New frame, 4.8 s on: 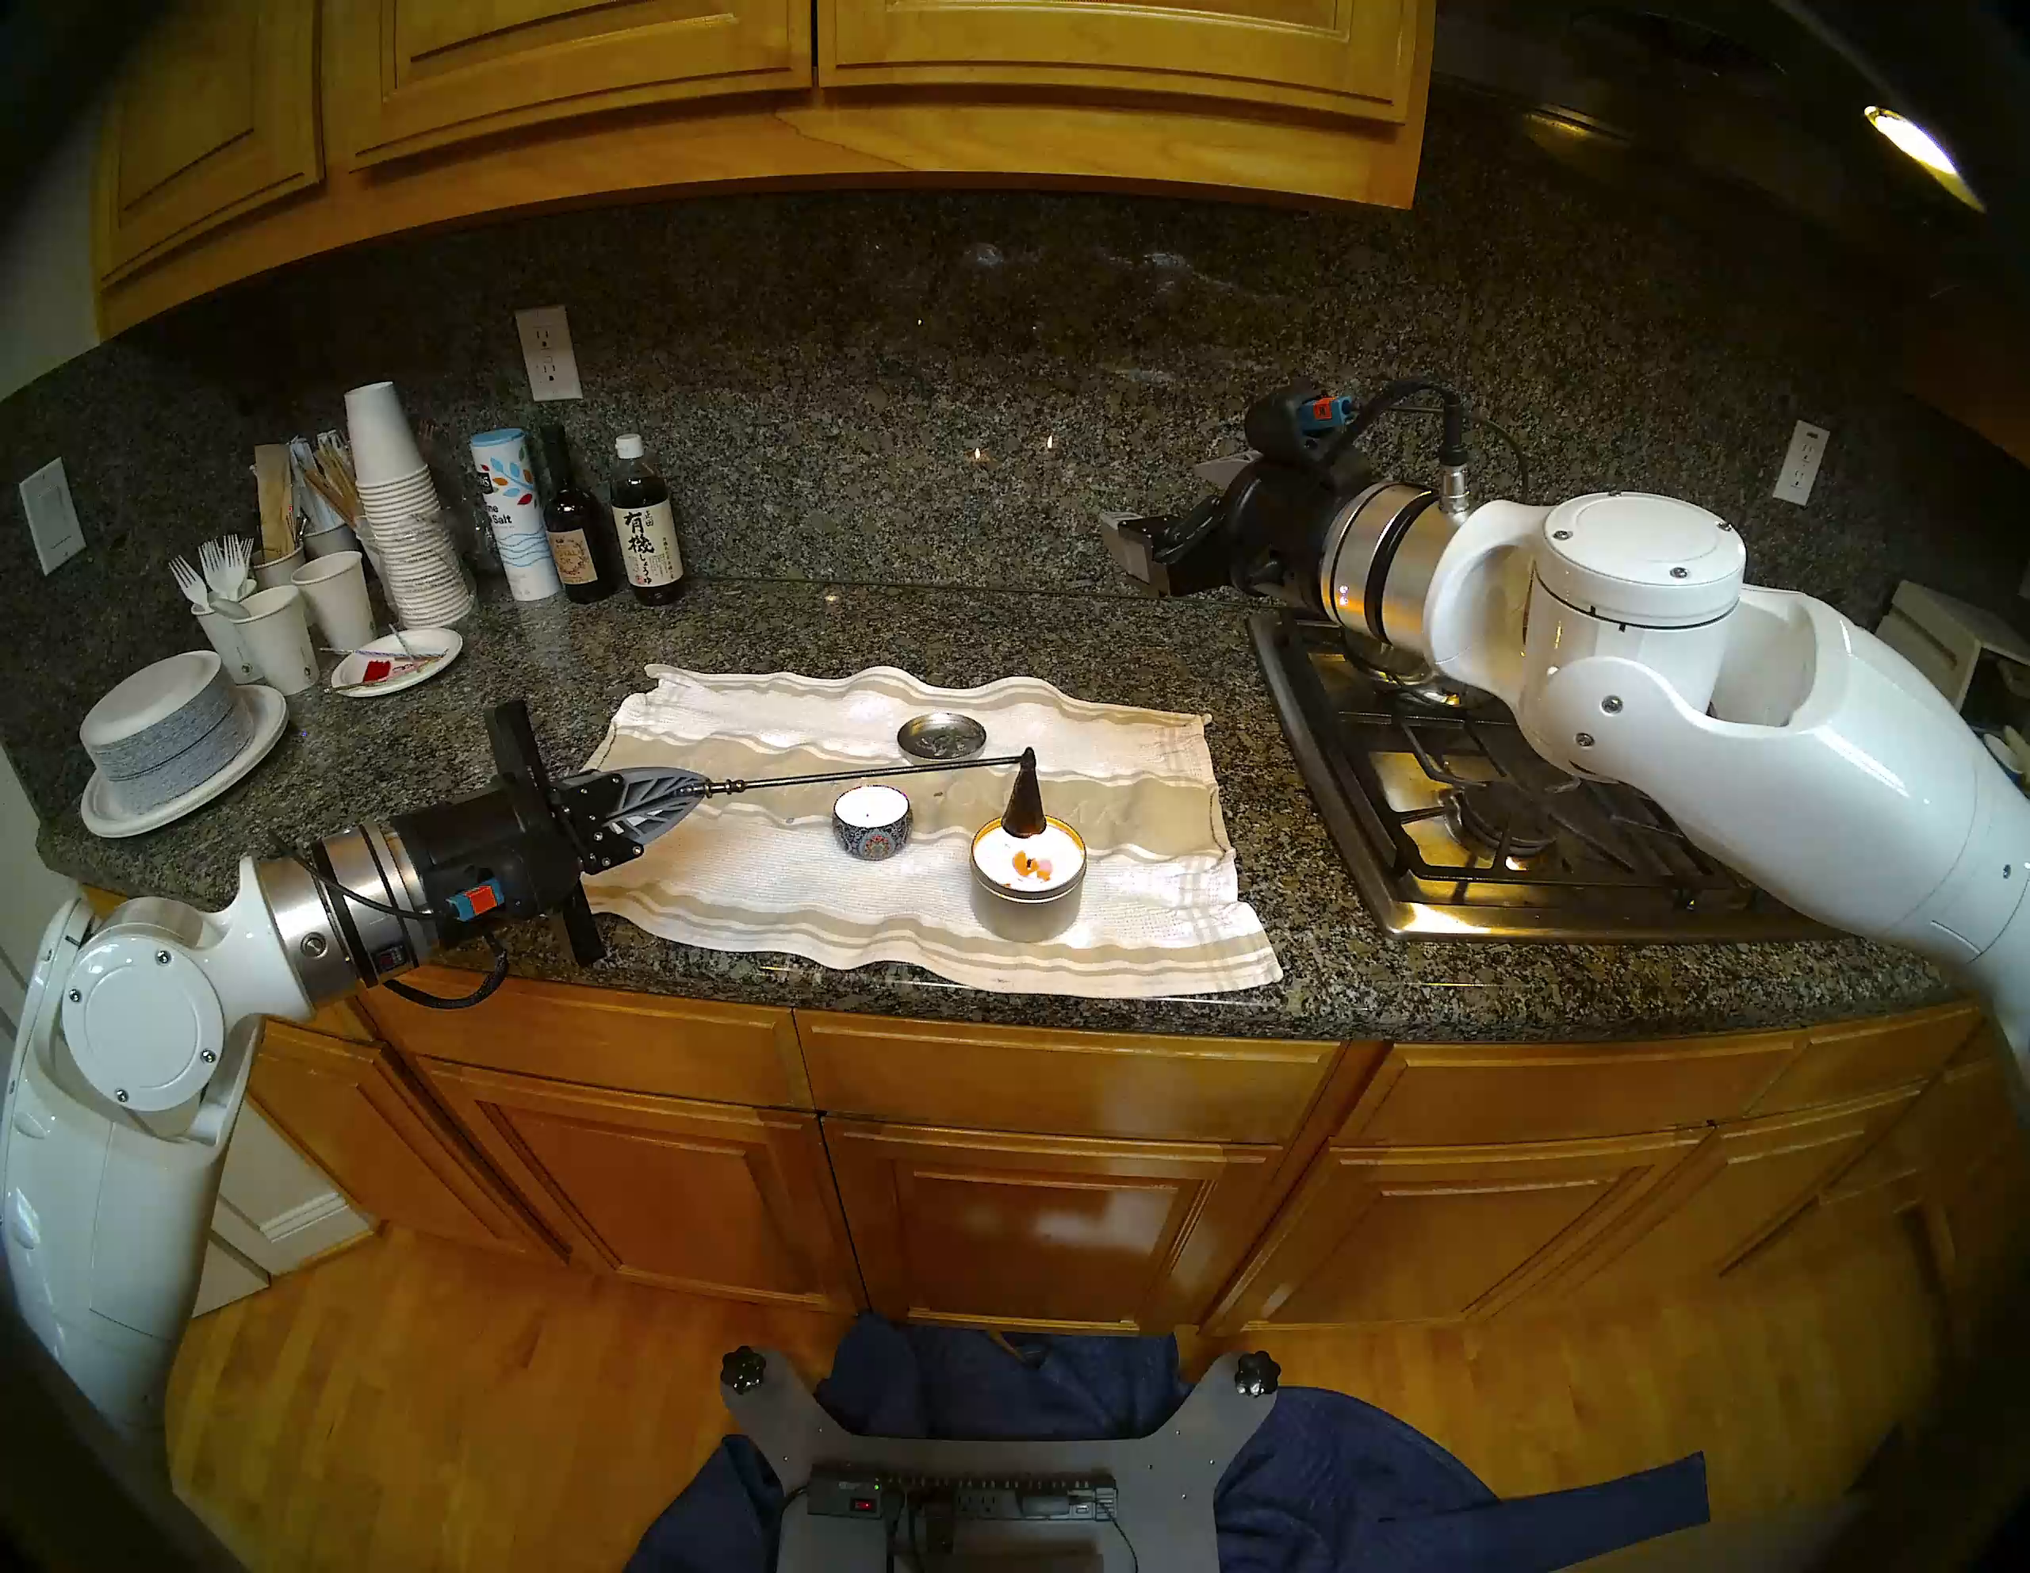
long-handled metal candle snuffer: (831, 777) (836, 802) (842, 810) (848, 816) (850, 818) (850, 818) (845, 809) (831, 787) (817, 765) (777, 752) (718, 754)
robot's left gripper: (648, 796)/(649, 801) (656, 818)/(658, 823) (663, 827)/(665, 831) (670, 835)/(671, 840) (674, 837)/(675, 841) (675, 835)/(676, 840) (678, 834)/(679, 839) (681, 822)/(682, 826) (667, 793)/(668, 798) (588, 779)/(590, 784) (536, 784)/(538, 788)

